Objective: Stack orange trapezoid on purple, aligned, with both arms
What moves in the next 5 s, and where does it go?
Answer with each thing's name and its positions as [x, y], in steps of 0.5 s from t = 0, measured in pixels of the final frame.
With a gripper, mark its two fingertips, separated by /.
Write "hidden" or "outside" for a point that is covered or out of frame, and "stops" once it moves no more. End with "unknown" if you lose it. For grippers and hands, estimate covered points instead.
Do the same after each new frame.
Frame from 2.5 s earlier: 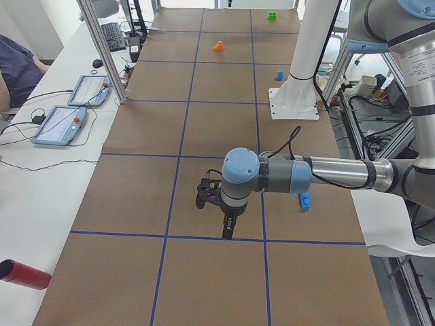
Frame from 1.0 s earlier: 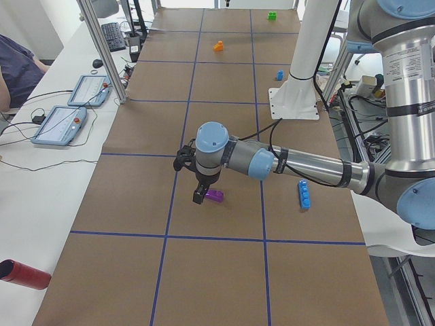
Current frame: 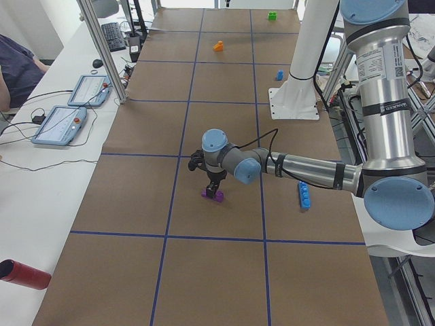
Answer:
purple trapezoid block: [213, 196] [213, 196] [211, 189] [209, 183] [212, 153] [216, 123] [218, 101] [217, 99] [217, 98] hidden hidden
robot's left gripper: [214, 196]/[223, 179] [216, 202]/[225, 186] [218, 201]/[224, 189] [216, 189]/[219, 183] [213, 157]/[215, 151] [220, 123]/[222, 118] [224, 104]/[226, 100] [222, 103]/[224, 99] [221, 103]/[224, 98] [217, 103]/[223, 94] [215, 98]/[221, 88]

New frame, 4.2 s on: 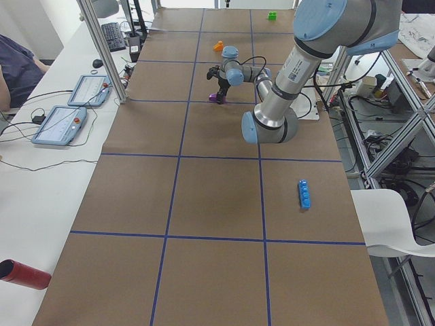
orange trapezoid block: [218, 46] hidden hidden hidden [218, 46] [218, 46] [218, 47] [218, 48] [215, 51] [213, 55] [211, 61]
robot's left gripper: [219, 104]/[224, 96] [214, 100]/[220, 90] [216, 103]/[223, 93] [206, 125]/[219, 113] [203, 136]/[217, 123] [203, 136]/[217, 123] [203, 137]/[217, 124] [203, 137]/[217, 124] [204, 142]/[218, 129] [200, 163]/[212, 147] [199, 179]/[212, 161]
robot's right gripper: [227, 5]/[226, 0] [226, 6]/[225, 0] [223, 13]/[223, 8] [223, 22]/[222, 17] [224, 33]/[221, 27] [222, 43]/[219, 37] [222, 46]/[220, 41] [220, 46]/[219, 44] [217, 46]/[216, 43] [213, 48]/[214, 46] [213, 61]/[215, 58]

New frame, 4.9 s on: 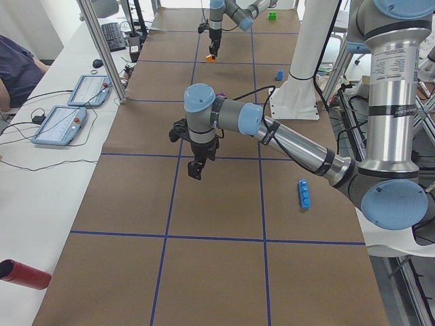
orange trapezoid block: [211, 58] [214, 72] [216, 85] [218, 88] [218, 89] stops
robot's right gripper: [212, 57]/[214, 55] [217, 73]/[219, 70] [218, 86]/[220, 83] [219, 89]/[222, 86] [219, 90]/[222, 87] stops

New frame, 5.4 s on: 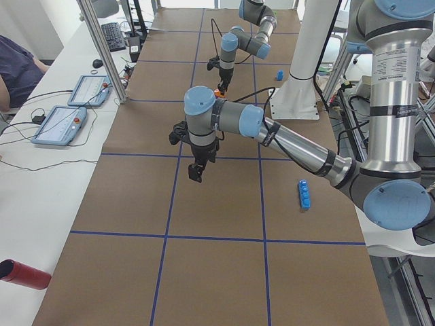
robot's left gripper: [199, 180]/[212, 163] [199, 180]/[212, 163] [203, 189]/[215, 170] [202, 208]/[211, 186] [206, 221]/[215, 198] [207, 227]/[216, 204] [208, 228]/[217, 205] [208, 231]/[217, 207] stops
robot's right gripper: [220, 94]/[223, 90] [218, 94]/[224, 86] [210, 85]/[216, 77] [205, 60]/[210, 52] [203, 29]/[204, 22] [209, 5]/outside outside outside outside stops

